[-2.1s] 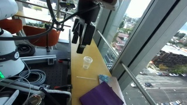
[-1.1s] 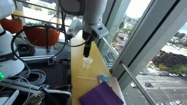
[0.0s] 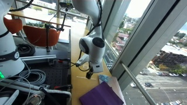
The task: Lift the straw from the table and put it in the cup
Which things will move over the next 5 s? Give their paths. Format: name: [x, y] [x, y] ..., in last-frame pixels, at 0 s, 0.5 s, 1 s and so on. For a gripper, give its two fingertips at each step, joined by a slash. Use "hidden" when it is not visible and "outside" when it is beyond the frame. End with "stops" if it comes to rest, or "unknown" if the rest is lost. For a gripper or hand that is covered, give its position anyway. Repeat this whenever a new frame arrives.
thin white straw: [87, 78] [87, 78] [87, 78] [87, 78] [87, 78] [87, 78] [88, 77] [88, 69] [86, 53] [87, 42] [88, 43]
gripper: [89, 78]/[94, 70] [86, 78]/[89, 71] [85, 79]/[87, 72] [87, 80]/[89, 72] [86, 82]/[88, 75] [86, 82]/[87, 79] [87, 80]/[87, 80] [88, 71]/[88, 71] [85, 54]/[85, 54] [86, 42]/[86, 42] [87, 43]/[87, 43]

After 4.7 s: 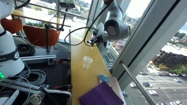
thin white straw: [88, 41] [88, 44] [88, 48] [88, 52] [88, 54] [88, 55] [88, 56] [88, 57] [88, 61] [88, 62] [88, 62]
gripper: [87, 42]/[87, 42] [87, 43]/[87, 43] [86, 46]/[86, 46] [88, 49]/[88, 49] [87, 52]/[87, 51] [87, 53]/[87, 53] [87, 54]/[87, 54] [87, 55]/[87, 55] [88, 57]/[90, 55] [88, 55]/[93, 51] [87, 48]/[91, 43]

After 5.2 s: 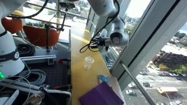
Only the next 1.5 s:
gripper: [88, 46]/[91, 41] [89, 42]/[91, 36] [93, 44]/[92, 37] [101, 49]/[98, 42]

